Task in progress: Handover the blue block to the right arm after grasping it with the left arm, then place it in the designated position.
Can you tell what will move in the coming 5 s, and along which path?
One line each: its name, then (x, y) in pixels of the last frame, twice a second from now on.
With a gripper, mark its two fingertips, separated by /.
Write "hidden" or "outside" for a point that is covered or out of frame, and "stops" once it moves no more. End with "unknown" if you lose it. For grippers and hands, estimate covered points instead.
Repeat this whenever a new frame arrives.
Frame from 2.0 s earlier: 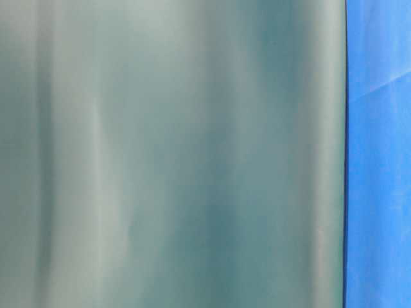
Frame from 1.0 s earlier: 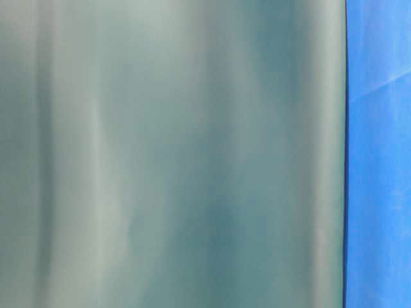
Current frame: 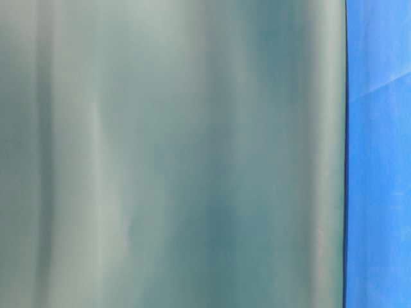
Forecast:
left gripper: outside (63, 284)/(92, 266) (102, 176)/(124, 177) (152, 172)/(167, 175) (166, 183)/(175, 185) (174, 185)/(180, 186) (179, 184)/(185, 184) (212, 182)/(215, 182) (264, 179)/(264, 180) (350, 178)/(346, 178) (410, 202)/(410, 194)

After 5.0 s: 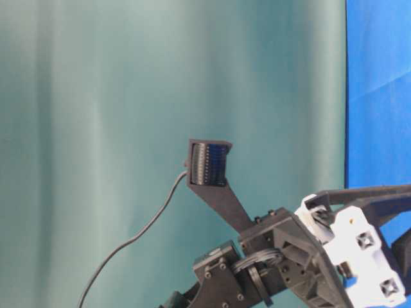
blue block: hidden hidden hidden hidden hidden (393, 206) (297, 206) (202, 208) (163, 215) (155, 217) (155, 216)
left gripper: (410, 202)/(410, 194) (410, 198)/(410, 192) (410, 193)/(410, 188) (410, 188)/(410, 184) (410, 183)/(410, 180) (410, 199)/(410, 197) (320, 204)/(321, 202) (228, 207)/(230, 205) (188, 213)/(192, 210) (179, 214)/(184, 210) (179, 213)/(184, 210)

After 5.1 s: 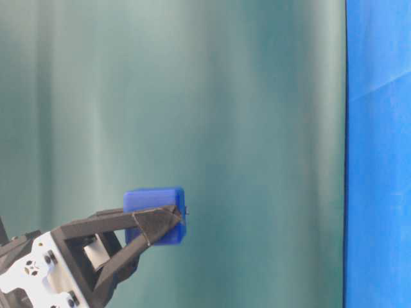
blue block: (155, 216) (148, 197) (92, 213) (69, 222) stops
left gripper: (179, 213)/(184, 210) (168, 185)/(176, 185) (100, 194)/(119, 190) (72, 204)/(93, 200) stops

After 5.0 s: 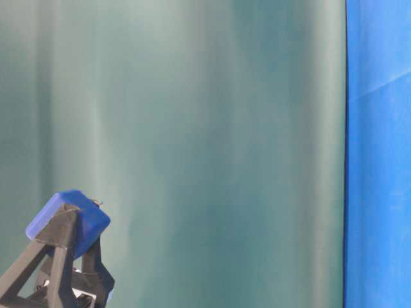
blue block: (68, 225) (68, 225) (68, 225) (68, 225) (64, 225) (62, 227) (63, 227) (64, 226) (67, 172) (70, 111) (69, 94)
left gripper: (71, 206)/(93, 201) (71, 207)/(93, 201) (71, 207)/(93, 201) (71, 207)/(93, 201) (68, 208)/(89, 203) (66, 209)/(88, 204) (66, 212)/(93, 206) (65, 217)/(99, 209) (65, 224)/(98, 213) (62, 227)/(96, 215) (62, 227)/(95, 216)
right gripper: outside (48, 48)/(125, 34) (32, 152)/(105, 140) (31, 231)/(106, 223) (29, 240)/(104, 234) (28, 245)/(103, 240) (30, 245)/(104, 239) (33, 245)/(106, 237) (41, 194)/(108, 181) (49, 137)/(112, 119) (53, 115)/(100, 103)

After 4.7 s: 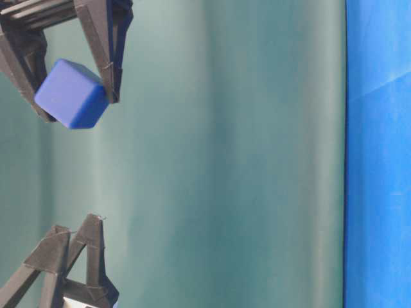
blue block: (73, 94) (67, 94) (62, 95) (62, 94) (64, 94) (64, 94) (82, 87) (130, 69) (152, 52) (162, 57) (226, 93)
right gripper: (51, 121)/(114, 102) (55, 111)/(92, 103) (58, 101)/(70, 104) (61, 97)/(67, 104) (62, 97)/(69, 103) (62, 97)/(69, 103) (80, 90)/(87, 96) (128, 73)/(138, 76) (149, 56)/(162, 57) (160, 61)/(173, 63) (228, 96)/(242, 97)

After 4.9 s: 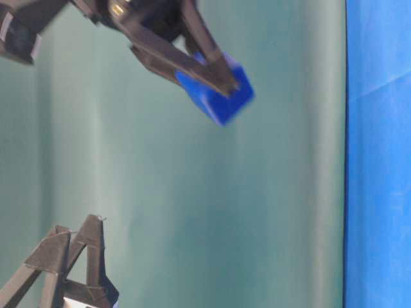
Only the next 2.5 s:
blue block: (215, 87) (290, 123) (366, 159) (410, 181) hidden hidden
right gripper: (217, 91)/(232, 92) (292, 126)/(301, 127) (366, 162)/(370, 162) (410, 183)/(410, 184) stops

